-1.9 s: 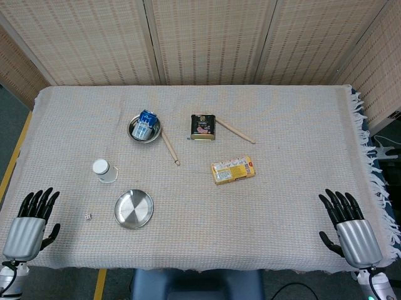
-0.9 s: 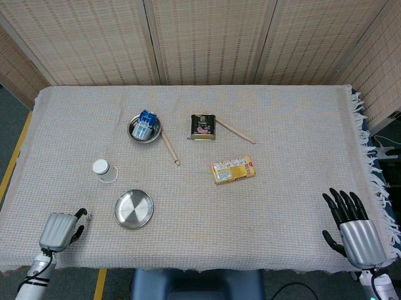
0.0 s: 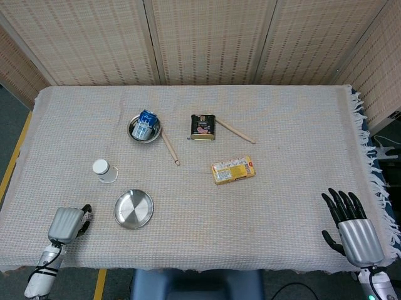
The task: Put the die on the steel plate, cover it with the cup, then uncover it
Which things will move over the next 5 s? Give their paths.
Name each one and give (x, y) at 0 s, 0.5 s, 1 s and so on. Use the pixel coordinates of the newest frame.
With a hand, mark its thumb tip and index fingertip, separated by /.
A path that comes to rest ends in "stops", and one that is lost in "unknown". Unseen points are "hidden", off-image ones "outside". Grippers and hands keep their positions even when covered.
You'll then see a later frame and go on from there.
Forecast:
small white die: (88, 217) (88, 217) (90, 215) (104, 207) (124, 205) (135, 204) (135, 204) (135, 204) (135, 204) (135, 204) hidden
white paper cup: (105, 171) (105, 171) (105, 171) (105, 171) (105, 171) (105, 171) (105, 171) (105, 171) (105, 171) (108, 172) (128, 194)
left robot hand: (88, 221)/(90, 210) (89, 220)/(90, 211) (91, 219)/(91, 211) (104, 211)/(105, 203) (121, 211)/(125, 197) (126, 209)/(133, 189) (105, 190)/(108, 161) (100, 182)/(104, 154) (103, 179)/(108, 158) (105, 179)/(110, 163) (121, 202)/(128, 187)

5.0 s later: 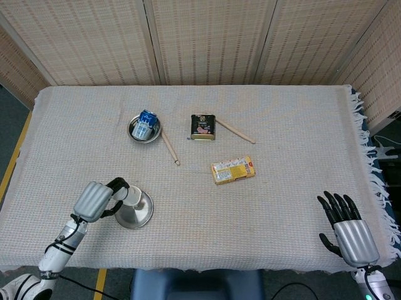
white paper cup: (128, 194) (138, 203) (134, 206) (130, 211) (131, 201) (131, 204) (129, 213) (131, 202) (129, 207) (114, 201) (86, 192)
left robot hand: (121, 202)/(128, 187) (133, 211)/(140, 196) (130, 213)/(138, 198) (126, 219)/(134, 203) (126, 209)/(133, 194) (126, 211)/(133, 196) (125, 220)/(134, 205) (127, 209)/(135, 194) (124, 214)/(132, 199) (109, 209)/(116, 193) (83, 198)/(87, 182)

